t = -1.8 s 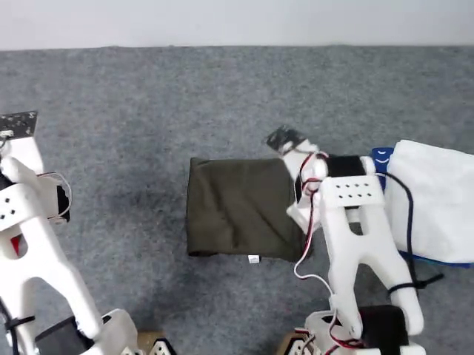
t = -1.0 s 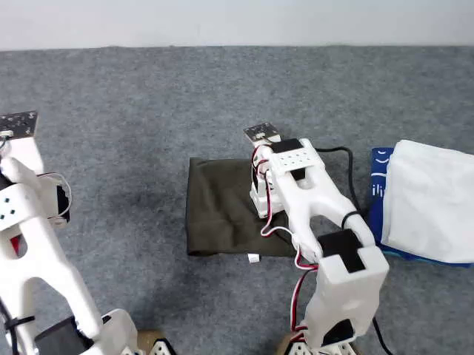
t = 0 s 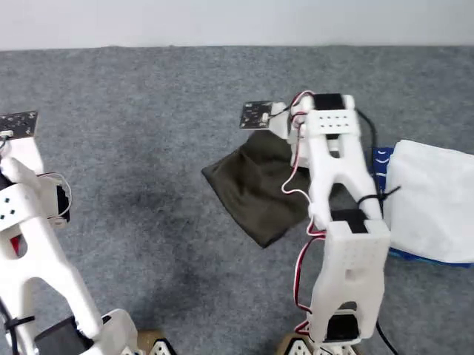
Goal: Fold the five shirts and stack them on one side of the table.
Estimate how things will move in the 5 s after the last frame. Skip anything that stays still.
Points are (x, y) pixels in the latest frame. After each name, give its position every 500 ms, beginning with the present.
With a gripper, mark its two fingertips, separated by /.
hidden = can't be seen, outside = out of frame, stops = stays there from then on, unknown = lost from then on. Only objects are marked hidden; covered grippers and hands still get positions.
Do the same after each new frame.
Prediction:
dark olive folded shirt: (276, 181) (273, 171) (272, 163) (270, 161) (271, 157) (309, 151) (373, 142) (417, 165) (437, 196) (437, 203) (437, 203)
right gripper: (304, 163)/(307, 152) (291, 159)/(302, 154) (276, 161)/(295, 159) (267, 171)/(289, 171) (274, 173)/(289, 174) (317, 157)/(325, 157) (378, 148)/(386, 147) (427, 173)/(435, 171) (461, 196)/(471, 192) (451, 189)/(467, 185) (430, 182)/(445, 179)

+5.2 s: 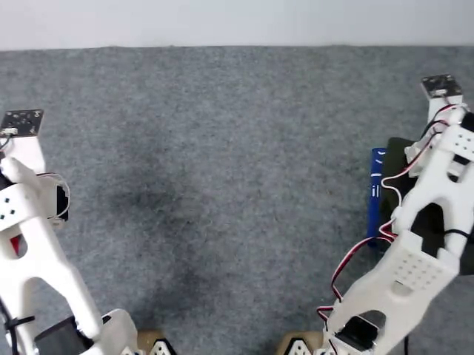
red shirt: (9, 223) (9, 223) (9, 223) (9, 223) (9, 223) (9, 223) (17, 198) (36, 134) (166, 104) (203, 172) (199, 170)
left gripper: (64, 222)/(54, 223) (65, 223)/(55, 225) (66, 227)/(56, 229) (53, 227)/(41, 230) (33, 227)/(19, 231) outside outside (30, 122)/(21, 126) (139, 112)/(130, 111) (184, 176)/(163, 170) (97, 177)/(76, 176)
right gripper: (422, 179)/(437, 176) (412, 171)/(428, 169) (405, 160)/(421, 160) (403, 175)/(420, 175) (394, 194)/(413, 194) (385, 213)/(404, 211) (383, 220)/(402, 217) (383, 220)/(402, 217) (381, 225)/(400, 221) (366, 223)/(385, 218) (265, 207)/(283, 195)

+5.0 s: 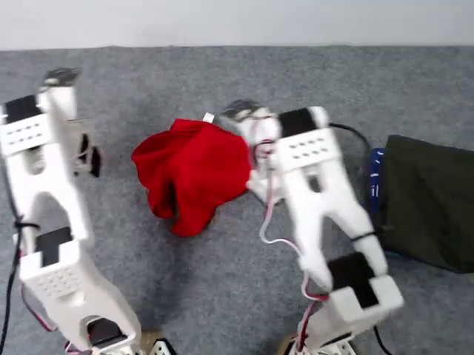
red shirt: (199, 170) (199, 170) (200, 170) (201, 169) (208, 169) (221, 173) (234, 178) (241, 180) stops
left gripper: (97, 177)/(76, 176) (50, 196)/(26, 196) (42, 200)/(18, 200) (44, 195)/(20, 194) (62, 190)/(39, 188) (98, 198)/(76, 193) (134, 207)/(114, 197) (158, 214)/(138, 201) (165, 220)/(143, 204) (172, 225)/(148, 207) (174, 223)/(154, 209)
right gripper: (265, 207)/(283, 195) (187, 224)/(203, 209) (183, 230)/(197, 218) (218, 212)/(226, 206) (256, 192)/(264, 186) (291, 198)/(301, 190) (327, 204)/(338, 195) (347, 207)/(359, 197) (344, 206)/(357, 196) (340, 205)/(355, 195) (338, 205)/(353, 194)

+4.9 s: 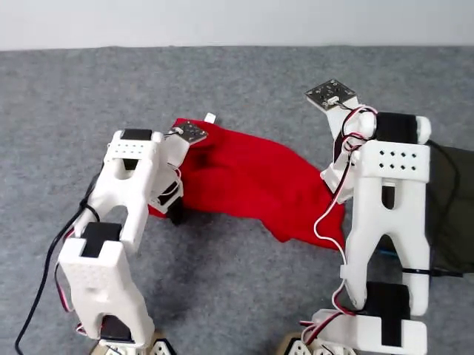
red shirt: (241, 180) (241, 180) (237, 180) (220, 183) (215, 183) (215, 183) (213, 175) (210, 166) (218, 169) (229, 176) (235, 186)
left gripper: (176, 226)/(153, 209) (163, 214)/(156, 210) (131, 174)/(124, 171) (99, 175)/(93, 171) (96, 193)/(89, 190) (96, 194)/(89, 190) (101, 181)/(94, 178) (108, 166)/(101, 163) (80, 155)/(71, 154) (42, 146)/(32, 146) (15, 145)/(3, 144)
right gripper: (338, 205)/(353, 194) (338, 205)/(353, 194) (338, 205)/(353, 194) (308, 224)/(326, 211) (262, 256)/(281, 240) (250, 264)/(269, 248) (270, 230)/(284, 218) (297, 185)/(305, 178) (333, 155)/(345, 137) (372, 128)/(389, 95) (402, 111)/(421, 68)

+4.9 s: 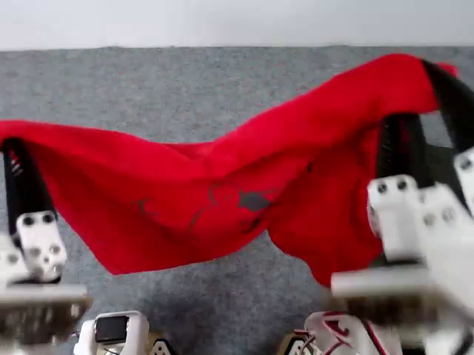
red shirt: (237, 181) (229, 204) (224, 201) (227, 184) (226, 188) (227, 202) (226, 210) (225, 216) stops
left gripper: (12, 139)/(1, 141) (27, 170)/(11, 158) (77, 134)/(69, 121) (107, 94)/(103, 84) (114, 116)/(109, 109) (119, 162)/(113, 157) (118, 196)/(112, 191) (115, 226)/(109, 221) (110, 233)/(99, 224) (124, 233)/(110, 223) (132, 248)/(122, 242)
right gripper: (404, 107)/(424, 62) (397, 126)/(409, 91) (354, 101)/(362, 83) (334, 66)/(341, 55) (328, 92)/(333, 83) (317, 149)/(322, 140) (315, 193)/(320, 184) (315, 233)/(321, 223) (316, 234)/(325, 222) (311, 211)/(322, 200) (306, 200)/(316, 191)

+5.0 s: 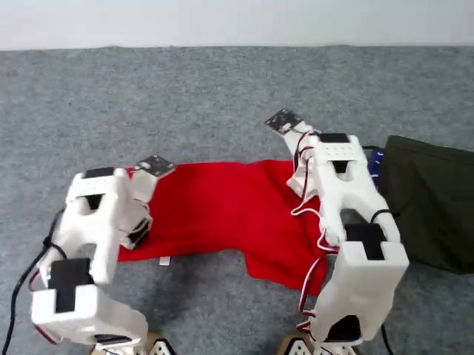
left gripper: (132, 248)/(122, 242) (118, 224)/(109, 218) (130, 205)/(120, 200) (141, 188)/(130, 184) (195, 213)/(187, 207) (260, 249)/(257, 240) (289, 275)/(284, 257) (290, 273)/(287, 263) (281, 246)/(278, 239) (271, 215)/(266, 208) (261, 183)/(254, 177)
right gripper: (306, 200)/(316, 191) (304, 179)/(315, 170) (301, 176)/(312, 168) (298, 162)/(310, 153) (345, 175)/(359, 168) (404, 197)/(420, 192) (422, 220)/(438, 216) (427, 226)/(443, 222) (426, 229)/(442, 225) (422, 232)/(439, 229) (419, 236)/(435, 232)

